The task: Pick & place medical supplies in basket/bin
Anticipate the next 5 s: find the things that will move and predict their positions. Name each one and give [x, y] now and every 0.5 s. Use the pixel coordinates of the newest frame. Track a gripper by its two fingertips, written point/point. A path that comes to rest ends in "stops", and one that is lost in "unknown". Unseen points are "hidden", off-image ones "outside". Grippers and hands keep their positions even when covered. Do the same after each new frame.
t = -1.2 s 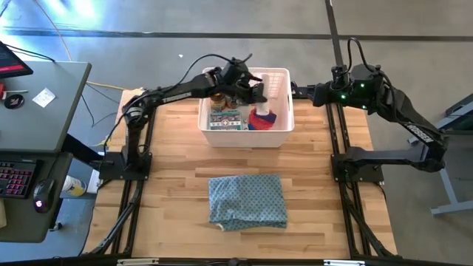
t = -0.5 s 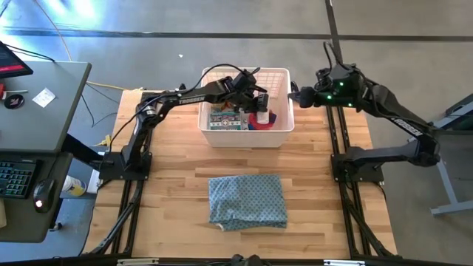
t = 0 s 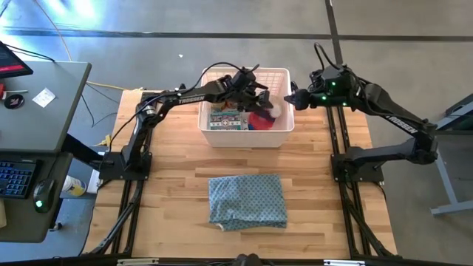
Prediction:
robot's left gripper: [262, 110]/[272, 107] [276, 101]/[284, 97] [269, 82]/[273, 83] [221, 78]/[223, 80] [198, 91]/[198, 92] [184, 115]/[184, 115] [179, 137]/[179, 137] [178, 149]/[178, 149] [179, 148]/[179, 148] [182, 142]/[182, 142] [186, 148]/[186, 148]
robot's right gripper: [284, 98]/[293, 97] [286, 103]/[296, 101] [287, 98]/[295, 95] [298, 97]/[303, 94] [303, 107]/[303, 107] [313, 117]/[313, 117] [311, 127]/[311, 127] [305, 134]/[305, 134] [300, 134]/[300, 134] [297, 142]/[297, 142] [297, 140]/[297, 140]

